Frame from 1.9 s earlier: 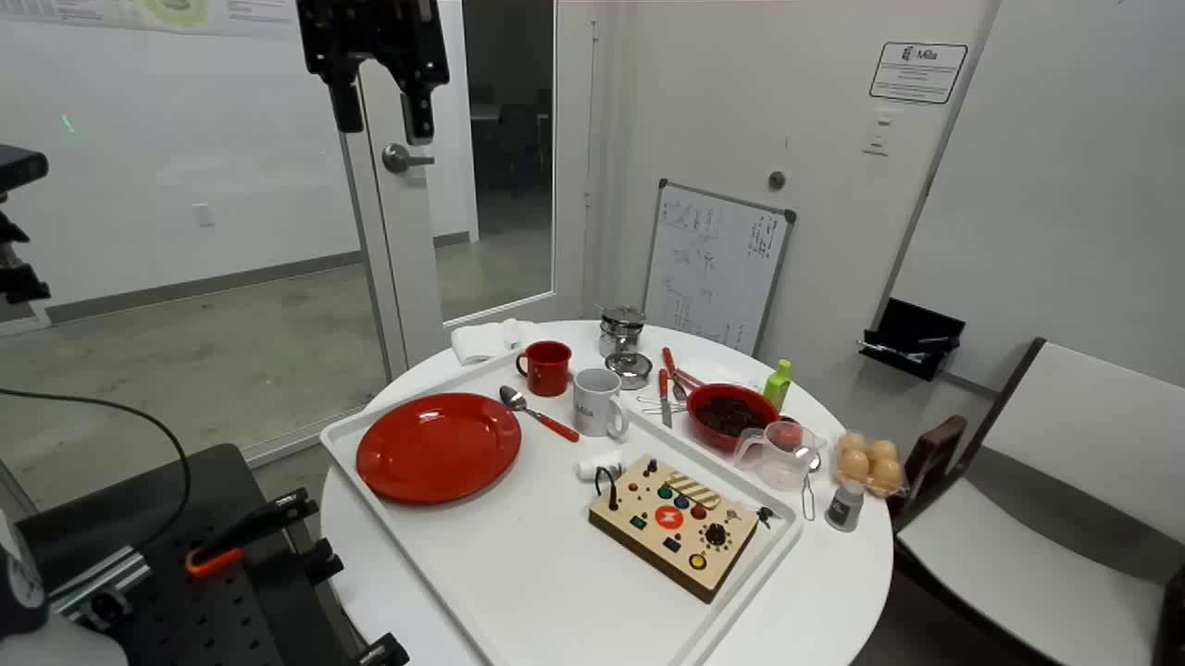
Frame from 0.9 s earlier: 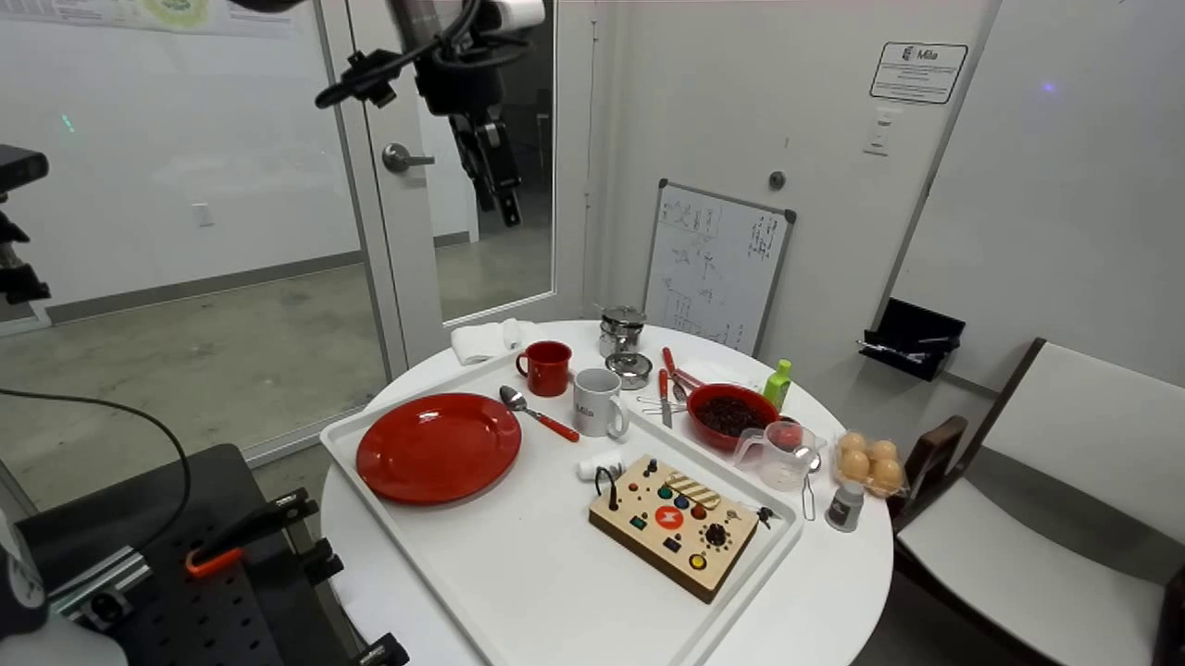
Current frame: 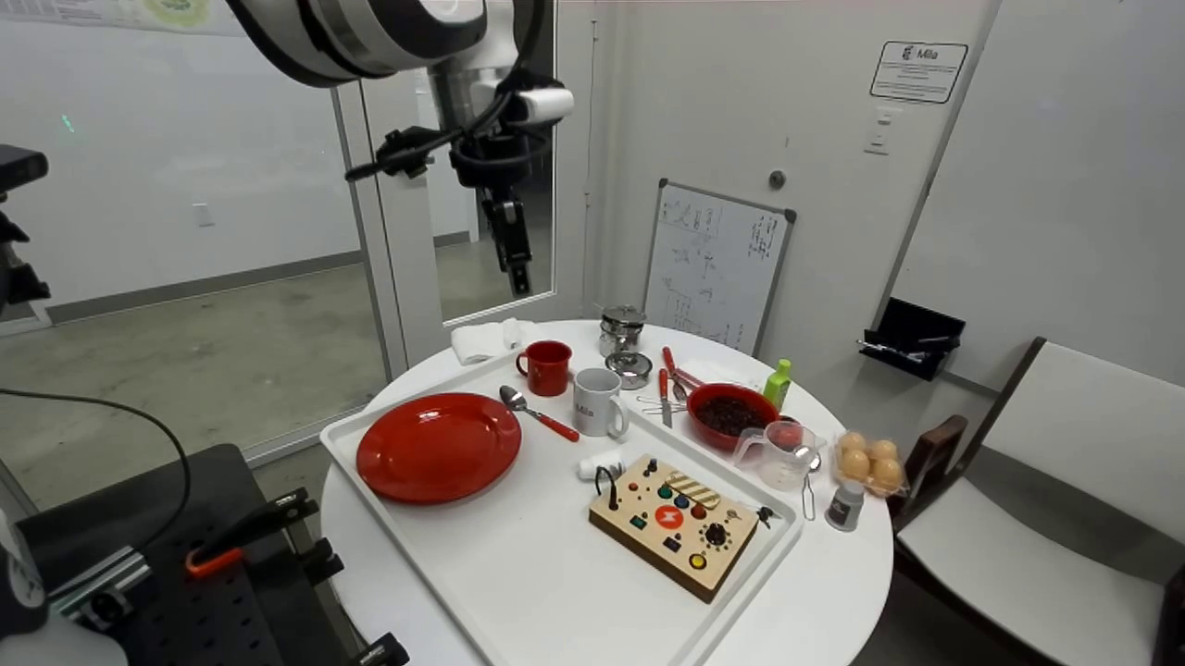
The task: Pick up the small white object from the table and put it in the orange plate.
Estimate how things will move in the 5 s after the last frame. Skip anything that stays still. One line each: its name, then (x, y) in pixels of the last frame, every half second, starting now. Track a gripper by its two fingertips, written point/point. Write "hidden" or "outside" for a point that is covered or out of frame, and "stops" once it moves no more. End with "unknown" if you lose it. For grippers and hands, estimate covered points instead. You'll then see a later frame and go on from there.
gripper: (522, 295)/(510, 271) (545, 370)/(521, 340) (547, 410)/(519, 377) (552, 415)/(525, 382) (581, 428)/(555, 395) (599, 445)/(577, 411) (605, 457)/(585, 422) (604, 465)/(586, 430) (599, 473)/(583, 437) (597, 481)/(582, 447) (594, 480)/(586, 461)

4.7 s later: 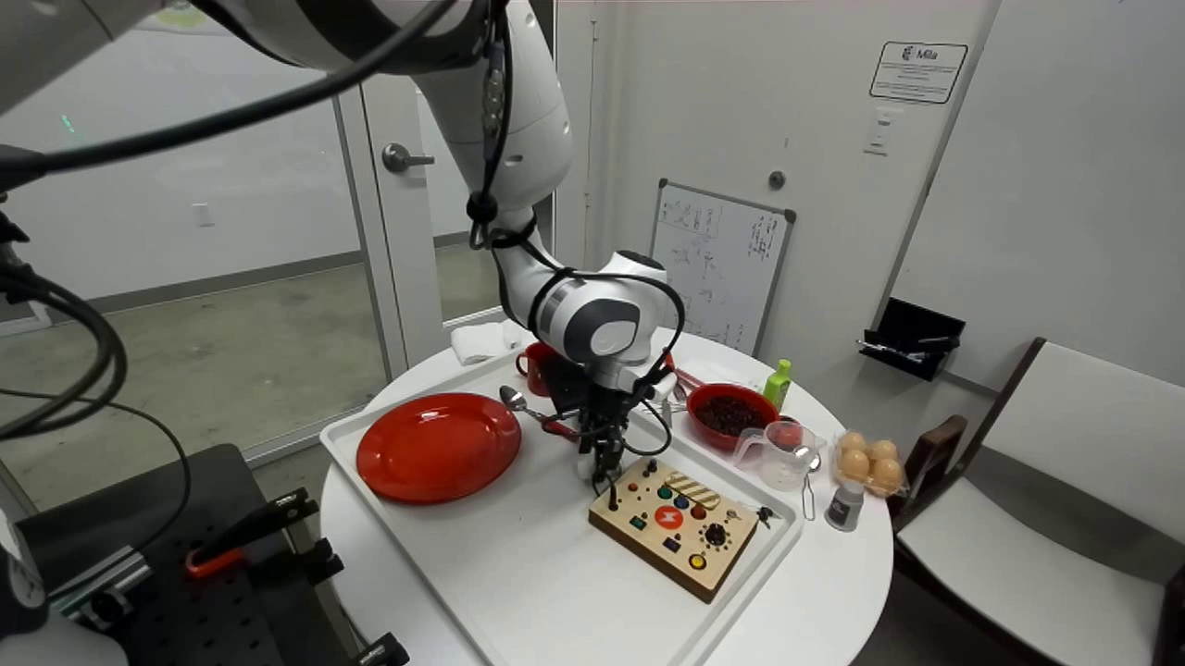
small white bottle: (598, 464) (585, 450) (573, 437) (556, 427) (519, 433) (487, 431) (463, 421) (429, 432) (416, 444) (424, 448) (435, 453)
gripper: (596, 481)/(583, 453) (594, 479)/(587, 462) (576, 463)/(569, 445) (545, 441)/(538, 421) (504, 456)/(501, 433) (476, 442)/(475, 418) (451, 429)/(449, 405) (412, 440)/(409, 417) (400, 454)/(396, 432) (411, 452)/(408, 432) (423, 457)/(414, 421)

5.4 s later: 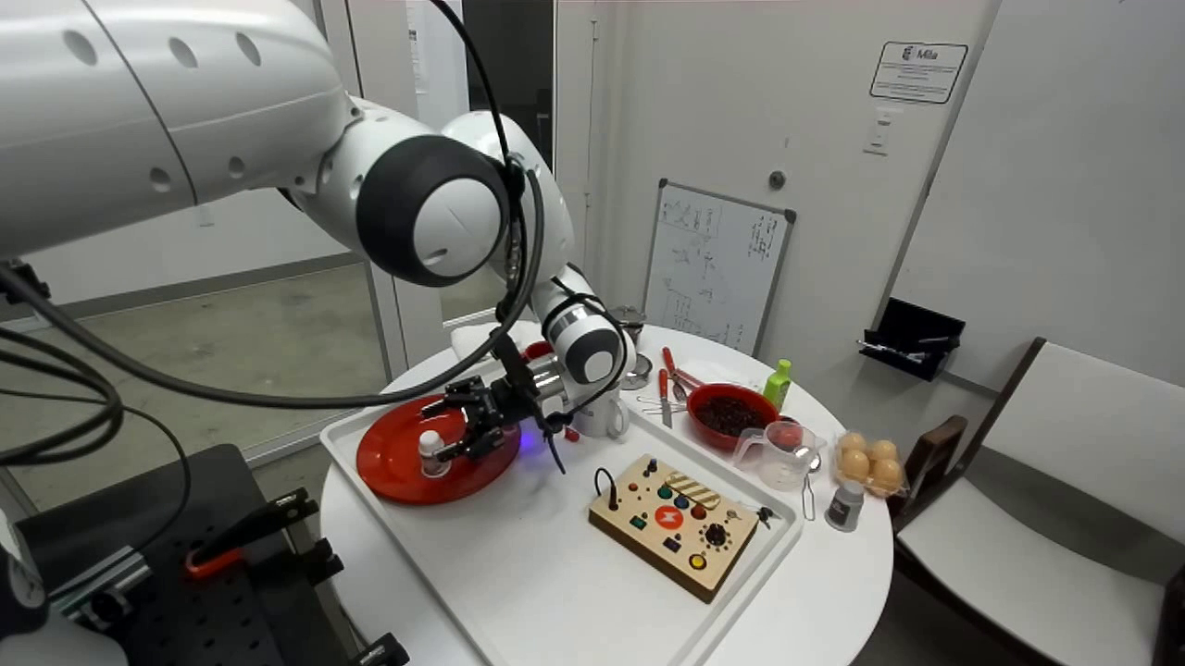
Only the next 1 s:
gripper: (431, 456)/(422, 416) (448, 445)/(437, 404) (498, 411)/(480, 376)

